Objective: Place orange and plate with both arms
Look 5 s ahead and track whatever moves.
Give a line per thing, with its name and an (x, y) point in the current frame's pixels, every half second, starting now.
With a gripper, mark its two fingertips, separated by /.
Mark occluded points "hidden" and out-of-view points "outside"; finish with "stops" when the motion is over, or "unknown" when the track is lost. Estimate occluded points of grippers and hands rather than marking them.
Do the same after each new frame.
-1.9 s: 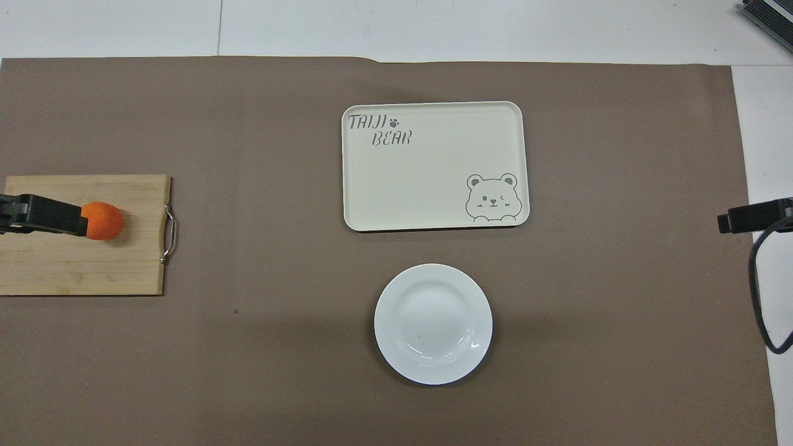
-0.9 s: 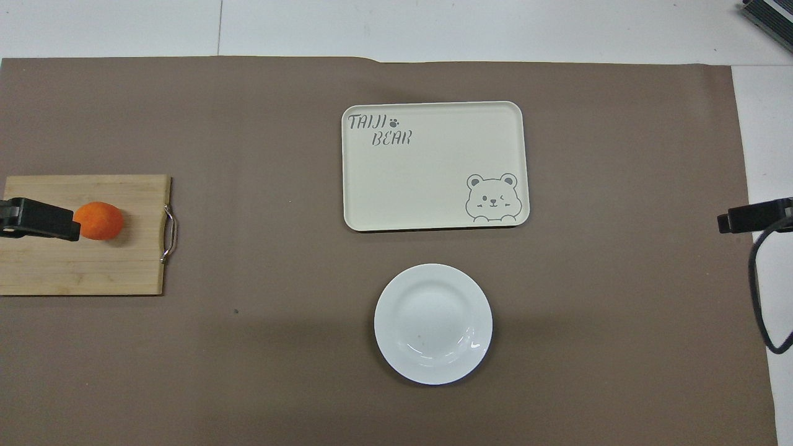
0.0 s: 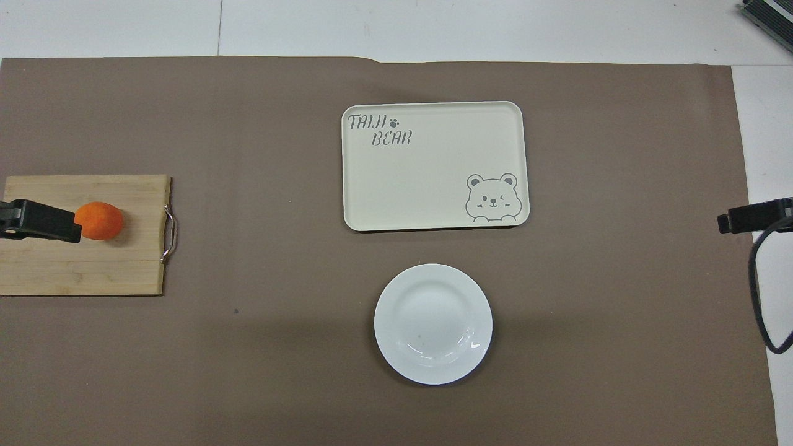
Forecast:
orange: (98, 221) (98, 221) (98, 221) (98, 221) (98, 221) (98, 221) (96, 216) (79, 205) (39, 193) (87, 194) (196, 213)
robot's left gripper: (75, 235)/outside (63, 226)/outside (60, 231)/(2, 216) (68, 220)/(17, 209) (98, 221)/(52, 212) (121, 227)/(77, 220) (114, 221)/(79, 215) (76, 203)/(36, 199) (50, 200)/(2, 198) (115, 202)/(64, 201) (229, 220)/(177, 222)

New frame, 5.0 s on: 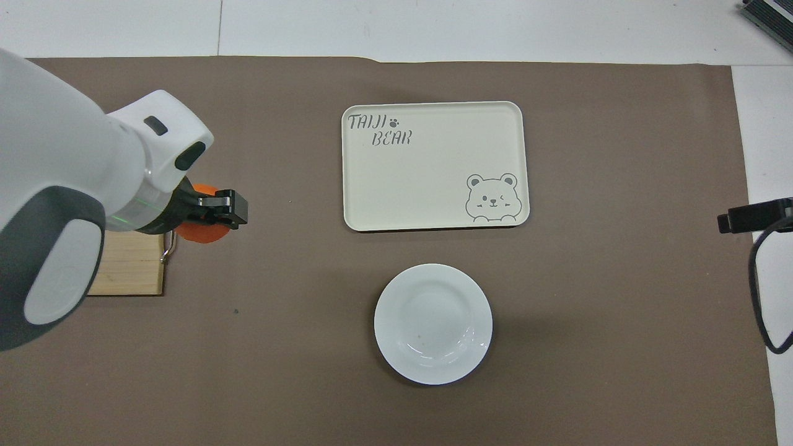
orange: (202, 214) (248, 233) hidden hidden hidden (435, 327) stops
robot's left gripper: (235, 222)/(183, 224) (317, 255)/(267, 257) (387, 282)/(344, 286) (434, 308)/(396, 311) (449, 325)/(414, 328) (428, 281)/(378, 288) (342, 215)/(291, 219) (230, 187)/(176, 186) (144, 200)/(83, 195) (120, 214)/(55, 208) (118, 213)/(53, 210)
robot's right gripper: (788, 222)/(721, 227) (788, 222)/(721, 227) (788, 222)/(721, 227) (788, 222)/(721, 227) (788, 222)/(721, 227) (788, 222)/(721, 227) (788, 222)/(721, 227) outside/(729, 228) (667, 211)/(614, 222) (548, 231)/(507, 238) (498, 260)/(466, 263)

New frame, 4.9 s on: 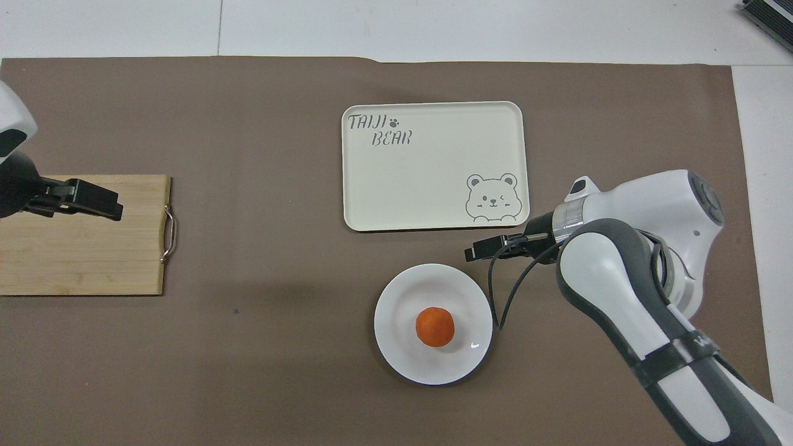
orange: (435, 327) (435, 327) (435, 327) (435, 327) (430, 328) (426, 313) (414, 299) (408, 271) (418, 229) (394, 148) (392, 134)
white plate: (434, 323) (434, 323) (434, 323) (434, 323) (431, 323) (431, 319) (432, 298) (436, 263) (436, 208) (422, 153) (417, 150)
robot's right gripper: (502, 253)/(468, 256) (491, 282)/(463, 284) (490, 308)/(463, 309) (488, 311)/(463, 311) (471, 315)/(466, 315) (469, 313)/(467, 313) (473, 293)/(471, 293) (477, 255)/(475, 255) (479, 208)/(477, 208) (467, 160)/(465, 159) (457, 158)/(455, 157)

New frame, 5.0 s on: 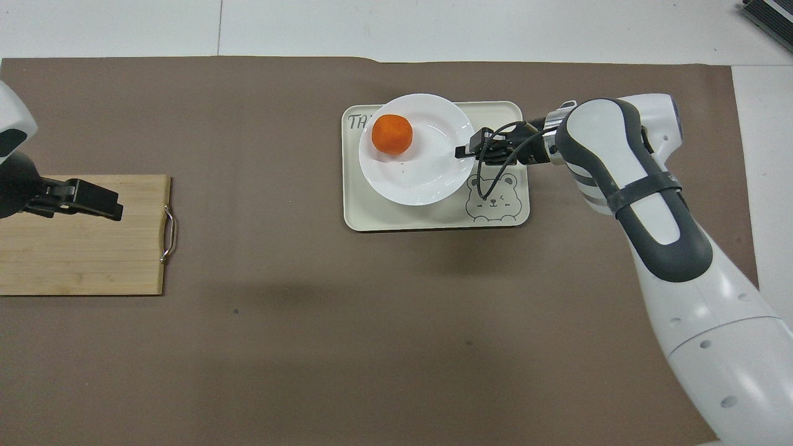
orange: (392, 134) (413, 133) (416, 140) stops
robot's right gripper: (457, 159)/(455, 158) (460, 161)/(458, 160) (463, 169)/(461, 168) (485, 168)/(464, 159) (537, 149)/(502, 144) (632, 139)/(585, 140) (706, 153)/(650, 152) (738, 181)/(675, 177) (764, 208)/(696, 205) (753, 209)/(686, 209) (735, 213)/(670, 213)

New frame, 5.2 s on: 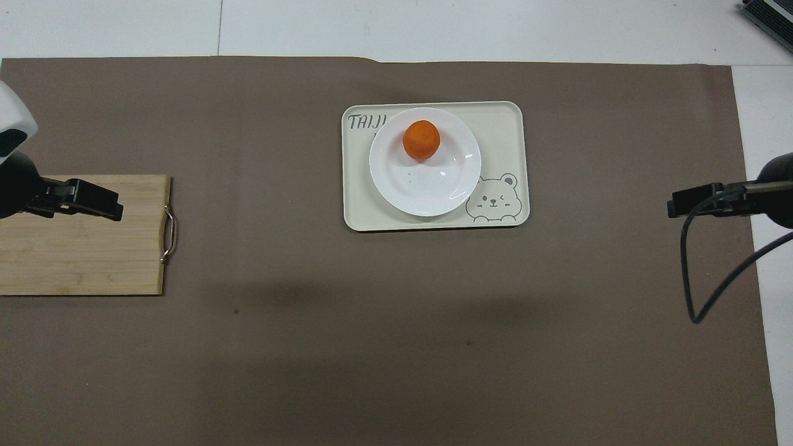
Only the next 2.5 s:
robot's left gripper: (118, 213)/(53, 211) (118, 213)/(53, 211) (118, 213)/(53, 211) (118, 213)/(53, 211) (113, 212)/(49, 210) (102, 210)/(35, 208)
robot's right gripper: (735, 214)/(671, 214) (739, 210)/(673, 211) (750, 208)/(686, 212) stops

